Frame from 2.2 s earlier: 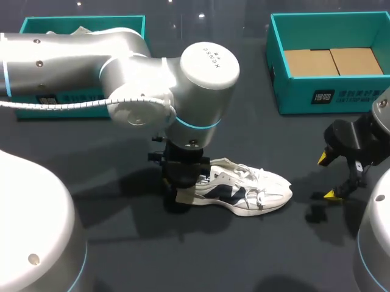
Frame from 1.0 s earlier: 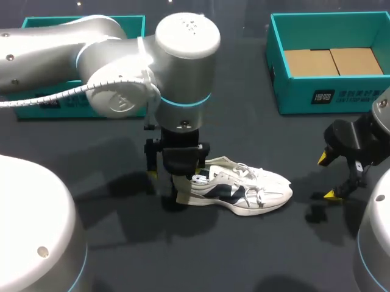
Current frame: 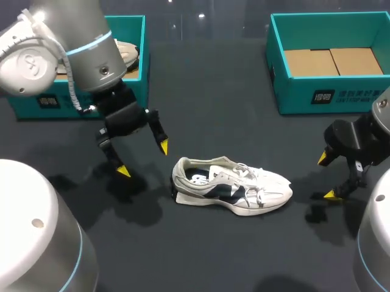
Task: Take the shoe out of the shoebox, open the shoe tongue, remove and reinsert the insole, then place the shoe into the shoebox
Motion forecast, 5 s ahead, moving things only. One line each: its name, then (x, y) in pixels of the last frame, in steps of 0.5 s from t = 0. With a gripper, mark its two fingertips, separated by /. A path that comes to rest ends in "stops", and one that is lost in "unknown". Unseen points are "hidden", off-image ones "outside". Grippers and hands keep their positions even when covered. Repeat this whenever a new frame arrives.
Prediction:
robot's left gripper: (162, 155)/(130, 175) (143, 157)/(119, 184) (137, 158)/(121, 189) (125, 166)/(115, 198) (122, 164)/(115, 193) (128, 163)/(120, 190) (151, 165)/(145, 192) (156, 166)/(150, 193) (164, 168)/(159, 193) (175, 168)/(169, 193) (183, 170)/(176, 195)

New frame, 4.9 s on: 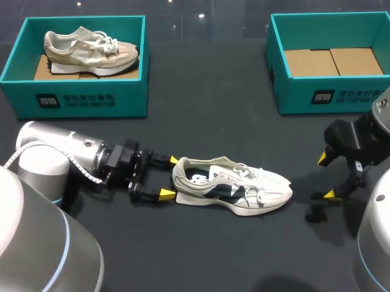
white sneaker with navy logo: (232, 186) (232, 186) (232, 186) (232, 186) (232, 187) (229, 188) (223, 189) stops
black insole with blue edge: (230, 189) (230, 189) (230, 189) (230, 189) (230, 189) (227, 191) (222, 192) stops
robot's left gripper: (181, 169)/(175, 194) (186, 170)/(180, 195) (193, 171)/(187, 196) (201, 174)/(194, 199) (203, 176)/(197, 200) (198, 179)/(195, 204) (193, 181)/(189, 206) (192, 179)/(187, 204) stops
robot's right gripper: (327, 198)/(321, 168) (327, 198)/(321, 168) (327, 198)/(321, 168) (327, 198)/(321, 168) (327, 198)/(321, 168) (327, 198)/(321, 168) (327, 198)/(321, 168) (327, 198)/(321, 168) (325, 196)/(321, 167) (281, 181)/(296, 158) (260, 174)/(285, 156)

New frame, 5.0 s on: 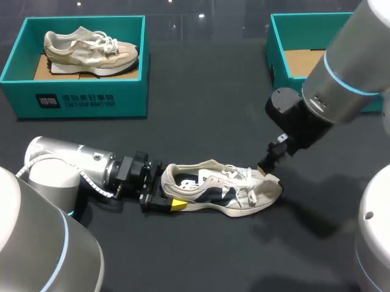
robot's right gripper: (260, 174)/(285, 156) (220, 174)/(255, 167) (202, 169)/(239, 165) (192, 176)/(228, 173) (192, 171)/(227, 166) (192, 177)/(226, 170) (194, 182)/(227, 173) (200, 188)/(231, 177) (207, 188)/(238, 177) (214, 182)/(246, 171) (221, 178)/(247, 171)

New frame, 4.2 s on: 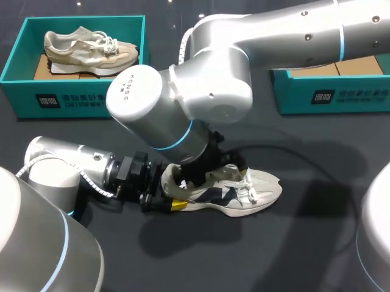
robot's right gripper: (211, 185)/(242, 174) (216, 181)/(248, 170) (228, 175)/(244, 172) (227, 175)/(240, 174) (227, 171)/(229, 171) (241, 169)/(243, 169) (253, 170)/(254, 170) (263, 176)/(265, 176) (265, 181)/(268, 181) (265, 177)/(278, 176) (268, 167)/(284, 165)

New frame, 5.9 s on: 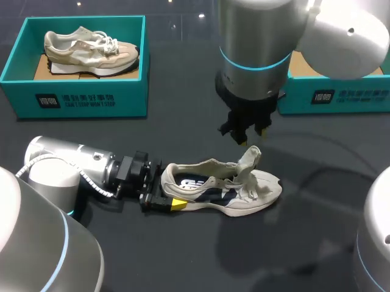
robot's right gripper: (243, 144)/(255, 135) (217, 150)/(223, 140) (202, 148)/(202, 147) (199, 158)/(199, 158) (196, 168)/(196, 168) (190, 175)/(190, 175) (193, 174)/(193, 174) (195, 179)/(195, 179) (206, 184)/(206, 184) (216, 188)/(217, 178) (216, 193)/(216, 182)

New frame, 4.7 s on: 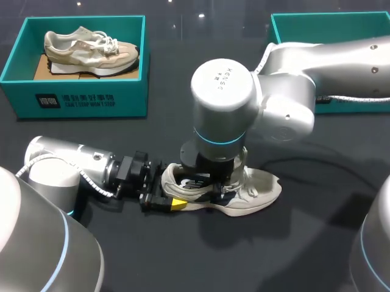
black insole with blue edge: (221, 191) (221, 191) (221, 192) (221, 190) (218, 187) (215, 183) (212, 179) (201, 176) (195, 175) stops
robot's right gripper: (217, 190)/(218, 178) (216, 193)/(216, 185) (215, 195)/(215, 193) (218, 190)/(218, 189) (221, 181)/(221, 180) (218, 172)/(217, 171) (207, 171)/(207, 170) (192, 168)/(191, 167) (191, 174)/(185, 158) (193, 176)/(184, 148) (186, 178)/(186, 154)

